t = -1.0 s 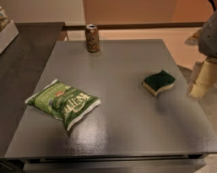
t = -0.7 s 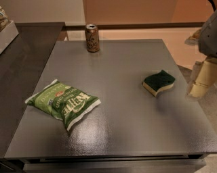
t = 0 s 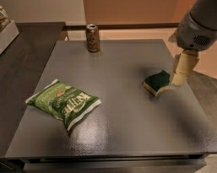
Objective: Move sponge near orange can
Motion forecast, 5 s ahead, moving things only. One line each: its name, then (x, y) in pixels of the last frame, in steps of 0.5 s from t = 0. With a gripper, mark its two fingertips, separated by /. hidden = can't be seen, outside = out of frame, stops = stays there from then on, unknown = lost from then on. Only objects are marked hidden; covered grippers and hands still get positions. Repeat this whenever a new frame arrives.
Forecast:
green and yellow sponge: (159, 83) (159, 83) (159, 83) (159, 83) (159, 83) (159, 83) (158, 82) (150, 69) (137, 57) (123, 54) (111, 54)
robot gripper with beige fingers: (173, 87)/(169, 40) (174, 84)/(166, 42) (176, 87)/(165, 48) (176, 94)/(162, 56) (172, 98)/(159, 64) (167, 97)/(156, 70) (162, 90)/(156, 73) (153, 76)/(149, 60) (139, 64)/(136, 49) (125, 60)/(124, 46) (114, 59)/(113, 46)

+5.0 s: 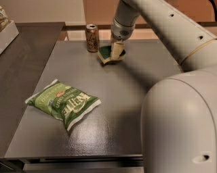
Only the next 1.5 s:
green and yellow sponge: (111, 54) (107, 52) (106, 53) (106, 55)
robot gripper with beige fingers: (114, 59)/(113, 46) (109, 58)/(108, 45) (108, 60)/(108, 43) (109, 64)/(109, 42)

